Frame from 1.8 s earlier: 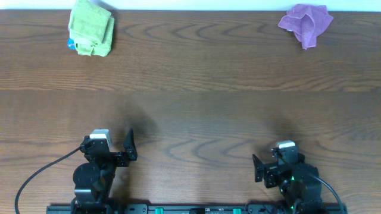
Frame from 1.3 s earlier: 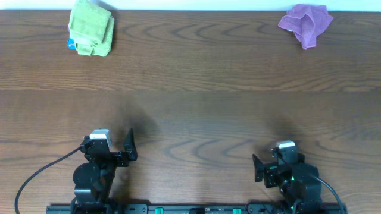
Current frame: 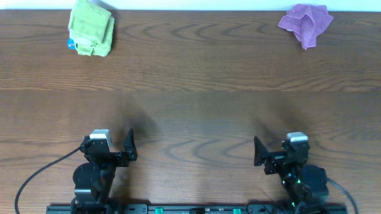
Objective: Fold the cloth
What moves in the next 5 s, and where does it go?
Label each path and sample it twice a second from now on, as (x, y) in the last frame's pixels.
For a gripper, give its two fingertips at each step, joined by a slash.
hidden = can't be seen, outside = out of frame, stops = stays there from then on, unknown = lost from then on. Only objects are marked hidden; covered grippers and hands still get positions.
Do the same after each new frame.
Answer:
purple cloth: (306, 23) (306, 23) (306, 23) (306, 23) (305, 25) (303, 29) (300, 33) (261, 48) (223, 76) (202, 107) (198, 116)
robot's right gripper: (256, 137)/(286, 134) (276, 116)/(304, 121) (282, 87)/(308, 97) (294, 47)/(321, 55) (297, 29)/(318, 36) (307, 36)/(307, 36) (313, 24)/(313, 24) (275, 22)/(275, 22) (223, 67)/(223, 67) (215, 81)/(215, 81) (204, 99)/(204, 99)

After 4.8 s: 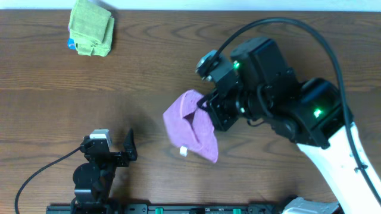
purple cloth: (192, 125) (208, 103) (210, 104) (210, 104) (212, 104) (218, 106) (225, 106) (229, 107) (229, 107) (229, 107) (230, 110)
robot's right gripper: (199, 106)/(199, 106) (217, 76)/(245, 66) (217, 93)/(234, 85) (225, 115)/(225, 115) (220, 111)/(220, 111) (229, 119)/(229, 119) (239, 120)/(246, 119) (239, 119)/(245, 118) (237, 117)/(245, 115) (241, 117)/(241, 117) (244, 115)/(244, 115)

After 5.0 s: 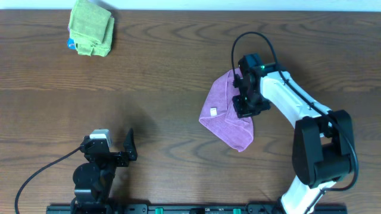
purple cloth: (230, 110) (237, 114) (240, 114) (250, 114) (249, 115) (249, 115) (249, 115) (249, 115) (248, 113) (246, 111) (239, 109)
robot's right gripper: (244, 115)/(244, 115) (252, 117)/(253, 117) (268, 121)/(268, 121) (283, 122)/(299, 125) (250, 107)/(260, 106) (226, 115)/(234, 113) (230, 126)/(240, 123) (232, 124)/(242, 118) (229, 121)/(238, 115) (233, 118)/(233, 118) (192, 99)/(197, 94)

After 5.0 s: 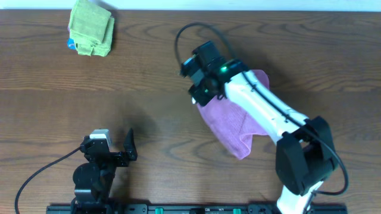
robot's left gripper: (103, 130)/(131, 130) (103, 130)/(132, 130) (103, 130)/(132, 130) (106, 128)/(134, 129) (111, 128)/(137, 129) (118, 128)/(140, 128) (135, 120)/(158, 122) (167, 83)/(191, 91) (192, 90)/(208, 101) (189, 94)/(201, 102) (190, 97)/(198, 102)
robot's right gripper: (192, 99)/(197, 94) (222, 102)/(222, 102) (252, 96)/(252, 96) (248, 133)/(266, 129) (238, 136)/(266, 131) (236, 134)/(264, 129) (235, 120)/(260, 116) (265, 106)/(281, 110) (287, 100)/(301, 107) (284, 102)/(298, 109) (282, 103)/(296, 110)

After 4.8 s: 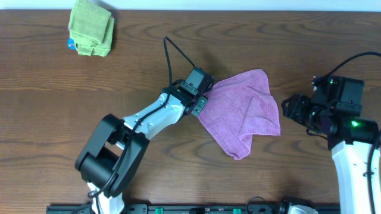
purple cloth: (239, 111) (239, 111) (221, 109) (206, 108) (206, 111) (208, 110) (212, 107) stops
robot's left gripper: (189, 95)/(200, 102) (193, 99)/(194, 99) (158, 104)/(159, 104) (157, 107)/(157, 107) (157, 117)/(158, 117) (167, 130)/(167, 130) (172, 132)/(172, 132) (167, 129)/(180, 130) (163, 118)/(183, 119) (158, 117)/(177, 114) (161, 130)/(181, 125)
robot's right gripper: (283, 103)/(297, 110) (283, 105)/(294, 111) (273, 106)/(273, 106) (252, 109)/(252, 109) (246, 109)/(246, 109) (246, 98)/(246, 98) (246, 84)/(246, 84) (250, 71)/(250, 71) (250, 95)/(261, 97) (241, 134)/(256, 137) (237, 146)/(250, 151)

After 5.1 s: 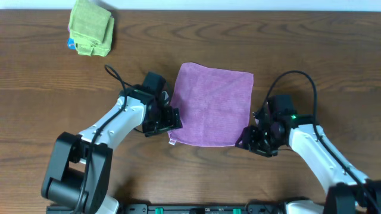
purple cloth: (212, 106) (212, 106) (212, 106) (213, 103) (214, 99) (215, 95) (215, 86) (216, 80) stops
robot's left gripper: (163, 131)/(182, 126) (170, 132)/(178, 129) (172, 133)/(173, 133) (171, 134)/(171, 134) (178, 114)/(178, 114) (180, 93)/(181, 93) (183, 65)/(183, 65) (181, 59)/(182, 59) (183, 52)/(184, 52) (180, 67)/(181, 67) (169, 73)/(177, 71)
robot's right gripper: (236, 145)/(249, 150) (234, 143)/(245, 148) (234, 142)/(243, 147) (238, 147)/(238, 147) (242, 131)/(242, 131) (250, 113)/(250, 113) (248, 84)/(248, 84) (254, 68)/(254, 68) (257, 63)/(257, 63) (254, 77)/(254, 77) (251, 84)/(254, 86)

